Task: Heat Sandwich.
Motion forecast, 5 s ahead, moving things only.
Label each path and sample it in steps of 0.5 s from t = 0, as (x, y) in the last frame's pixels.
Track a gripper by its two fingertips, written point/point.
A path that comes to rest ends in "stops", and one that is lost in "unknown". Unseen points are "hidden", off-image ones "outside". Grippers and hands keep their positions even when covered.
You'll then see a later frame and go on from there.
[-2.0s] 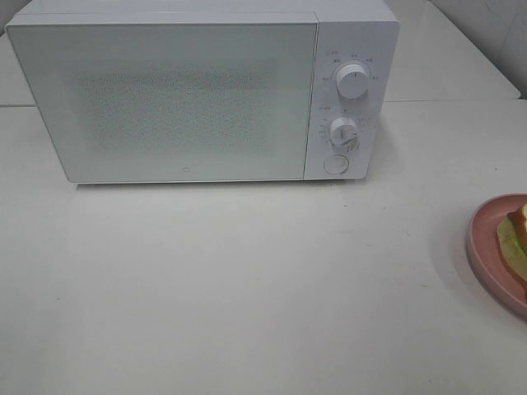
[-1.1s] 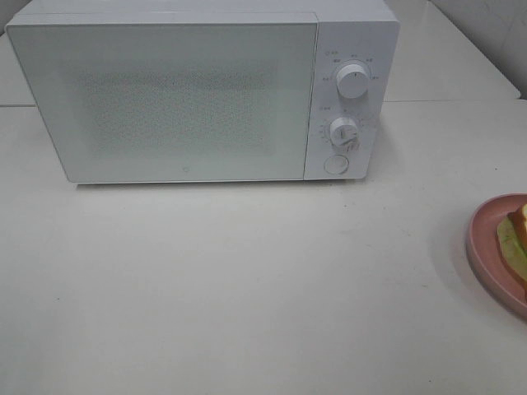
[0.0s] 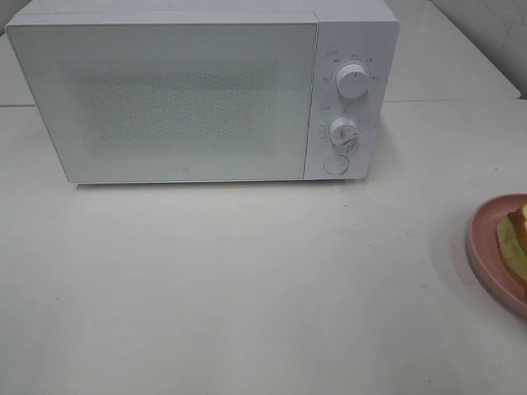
black robot gripper: outside outside (474, 104)/(481, 93) (439, 116)/(446, 105) (399, 160)/(406, 150) (366, 183)/(372, 175) (364, 187)/(370, 178) (372, 175)/(380, 164) (385, 189)/(392, 181) (385, 219)/(387, 211) (376, 224)/(378, 217)

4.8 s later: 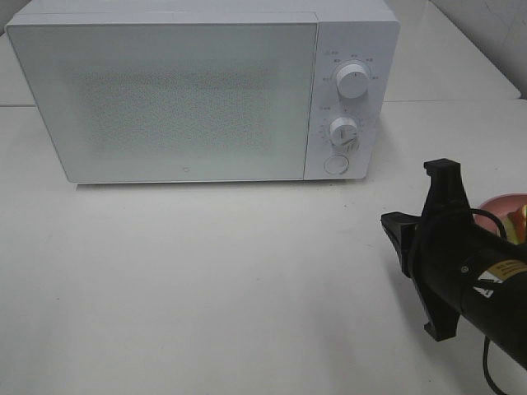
white microwave door: (169, 100) (169, 100) (169, 100) (169, 100) (169, 100) (169, 100) (169, 100) (169, 100) (151, 151) (95, 191) (79, 201)
black robot gripper: (382, 222)/(384, 215) (364, 228)/(367, 222) (347, 209)/(350, 202) (337, 183)/(339, 176) (335, 173)/(338, 166) (336, 168)/(338, 161) (333, 167)/(336, 160) stops

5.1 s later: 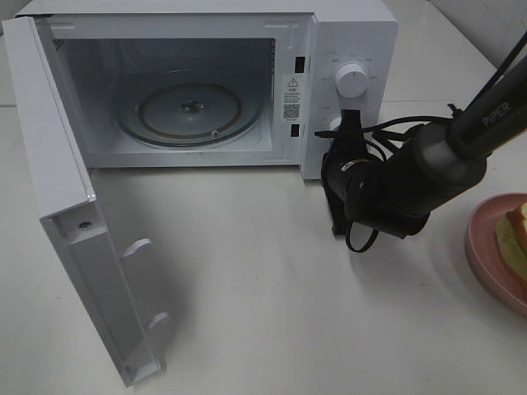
black robot gripper: (330, 165)/(333, 158) (329, 160)/(331, 152) (331, 188)/(334, 183) (339, 215)/(346, 212) (388, 245)/(410, 241) (424, 257)/(471, 250) (442, 256)/(507, 244) (451, 255)/(523, 242) (436, 266)/(513, 250) (438, 281)/(511, 264) (439, 286)/(507, 271)

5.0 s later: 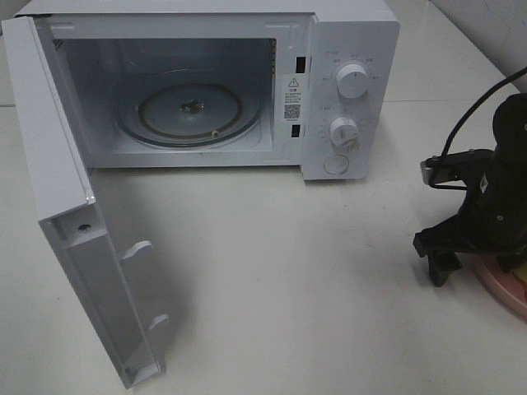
pink plate: (525, 259) (525, 261) (525, 262) (525, 262) (525, 262) (525, 257) (525, 247) hidden (505, 224) (489, 225) (439, 226)
sandwich: (525, 245) (525, 247) (525, 248) (525, 248) (525, 248) (525, 244) hidden hidden (516, 205) (498, 207) (442, 210)
black robot gripper: (439, 286)/(507, 271) (462, 282)/(492, 271) (472, 281)/(486, 271) (472, 281)/(486, 271) (472, 281)/(486, 271) (485, 286)/(496, 276) (493, 287)/(504, 276) (504, 293)/(513, 281) (499, 293)/(506, 281) (487, 295)/(492, 282) (459, 294)/(463, 280)

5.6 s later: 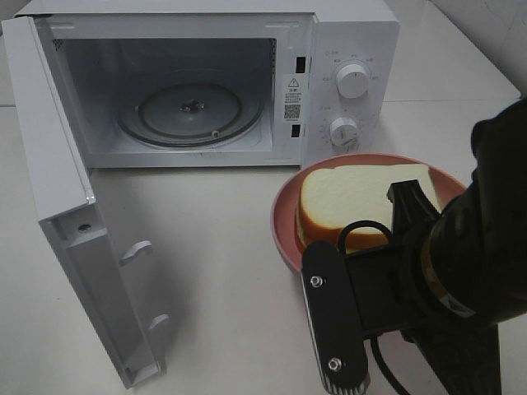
pink plate: (375, 226) (337, 226) (303, 213) (290, 192) (287, 186) (261, 180) (226, 159) (202, 145) (191, 127) (188, 111) (191, 100)
sandwich: (370, 214) (330, 212) (294, 199) (285, 179) (286, 173) (258, 168) (225, 147) (202, 134) (192, 115) (187, 97) (187, 86)
black robot gripper: (422, 291)/(425, 276) (392, 283)/(396, 267) (364, 264)/(368, 248) (353, 237)/(357, 222) (350, 227)/(354, 212) (321, 222)/(324, 207) (277, 196)/(280, 182) (245, 179)/(247, 166) (226, 162)/(228, 150) (212, 147)/(214, 136) (204, 134)/(206, 123)

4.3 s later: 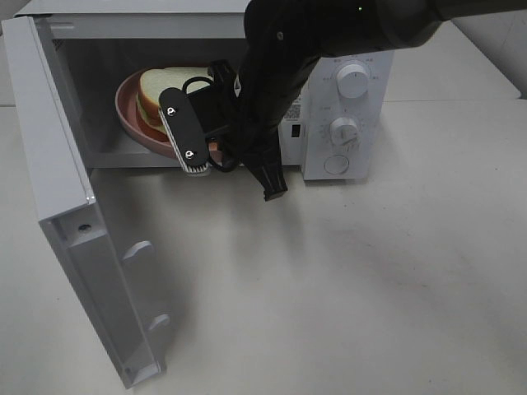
pink plate: (186, 115) (190, 104) (193, 98) (194, 92) (191, 97) (189, 103) stops
sandwich: (187, 102) (187, 90) (189, 84) (189, 79) (188, 85) (186, 90) (185, 94) stops
black robot gripper: (216, 152)/(217, 141) (208, 139)/(209, 128) (204, 132)/(206, 121) (204, 125)/(206, 114) (205, 128)/(206, 118) (205, 132)/(207, 122) (206, 136)/(206, 118) (205, 139)/(206, 111) (204, 141)/(206, 107) (207, 144)/(209, 106) (214, 153)/(217, 107)

